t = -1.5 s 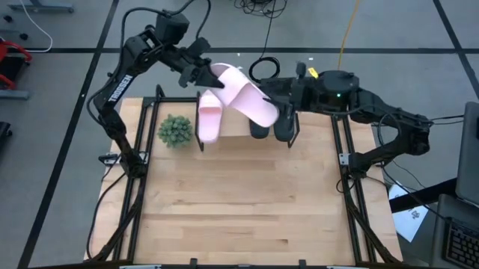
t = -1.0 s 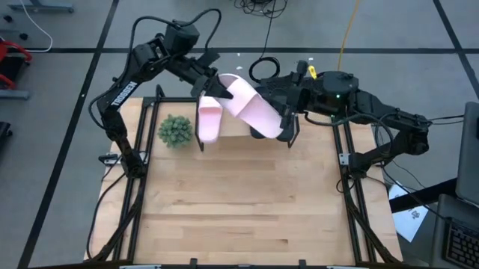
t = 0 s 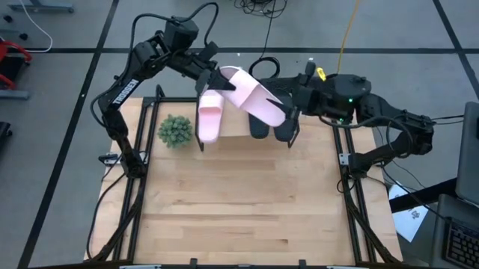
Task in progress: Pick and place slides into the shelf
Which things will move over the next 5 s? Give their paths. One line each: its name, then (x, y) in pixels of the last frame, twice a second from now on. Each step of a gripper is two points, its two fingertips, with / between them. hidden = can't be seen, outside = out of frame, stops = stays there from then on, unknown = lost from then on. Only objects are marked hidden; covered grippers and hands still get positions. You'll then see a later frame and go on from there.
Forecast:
pink slide: (249, 96) (255, 101) (261, 107) (265, 103) (250, 97) (236, 90) (232, 94) (230, 100) (228, 106) stops
robot's left gripper: (235, 90)/(235, 90) (239, 100)/(239, 100) (242, 112)/(242, 112) (247, 107)/(247, 107) (232, 69)/(232, 71) (186, 20)/(188, 22) (177, 12)/(180, 15) stops
robot's right gripper: (267, 98)/(272, 82) (256, 101)/(260, 85) (257, 93)/(262, 81) (260, 86)/(261, 86) (258, 78)/(258, 78) (244, 73)/(244, 73) (247, 85)/(247, 85) (240, 92)/(240, 92) (241, 94)/(241, 94) (243, 96)/(243, 96) (245, 99)/(245, 99)

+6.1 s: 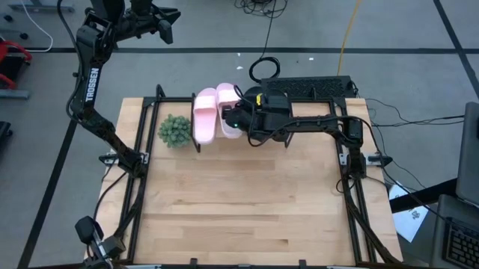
pink slide: (228, 111) (228, 111) (228, 112) (229, 112) (229, 113) (225, 115) (220, 117) stops
pink slide: (205, 116) (205, 116) (205, 116) (204, 115) (203, 115) (199, 116) (195, 116) stops
black slide: (254, 112) (254, 112) (254, 112) (253, 112) (252, 112) (248, 113) (245, 113) stops
black slide: (278, 115) (278, 115) (278, 115) (277, 115) (276, 115) (272, 115) (268, 116) stops
wooden shelf with black frame: (242, 121) (242, 121) (242, 121) (241, 121) (240, 121) (237, 121) (233, 122) stops
robot's left gripper: (177, 11)/(180, 14) (177, 11)/(180, 14) (177, 11)/(180, 14) (177, 11)/(180, 14) (179, 12)/(182, 15) (179, 12)/(182, 15) (181, 14)/(184, 16) (181, 14)/(184, 16) (187, 30)/(189, 32) (210, 91)/(211, 94) (232, 112)/(233, 115)
robot's right gripper: (240, 100)/(242, 100) (236, 101)/(242, 101) (234, 102)/(240, 102) (233, 103)/(240, 102) (231, 103)/(240, 102) (226, 107)/(235, 106) (222, 113)/(231, 111) (228, 115)/(237, 114) (233, 112)/(242, 110) (252, 91)/(261, 87) (268, 90)/(276, 85)

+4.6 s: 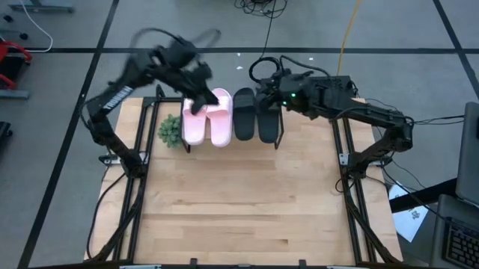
robot's left gripper: (217, 102)/(218, 104) (232, 111)/(233, 113) (229, 113)/(231, 116) (232, 123)/(234, 125) (230, 104)/(231, 107) (185, 82)/(186, 85) (150, 94)/(150, 98) (130, 107)/(130, 111) (144, 129)/(143, 132) (143, 142)/(141, 145) (151, 139)/(150, 142)
robot's right gripper: (256, 89)/(265, 85) (268, 90)/(277, 85) (268, 91)/(277, 85) (268, 91)/(277, 86) (269, 91)/(278, 85) (288, 79)/(297, 72) (315, 94)/(320, 85) (331, 121)/(328, 110) (314, 137)/(310, 127) (320, 145)/(315, 136) (305, 142)/(303, 135)

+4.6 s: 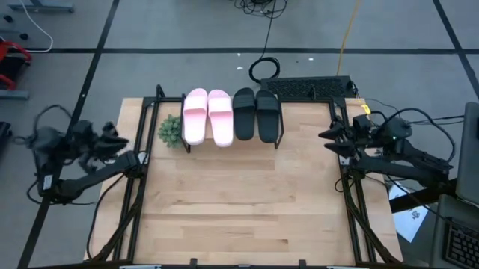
robot's left gripper: (132, 141)/(130, 144) (157, 140)/(156, 143) (162, 142)/(161, 145) (170, 143)/(169, 145) (168, 142)/(166, 145) (175, 153)/(174, 155) (175, 164)/(173, 166) (170, 168)/(168, 172) (175, 169)/(173, 172) (176, 172)/(174, 176) (176, 173)/(174, 177)
robot's right gripper: (323, 145)/(317, 136) (302, 144)/(301, 137) (303, 134)/(304, 126) (305, 137)/(305, 130) (305, 141)/(304, 133) (302, 149)/(301, 141) stops

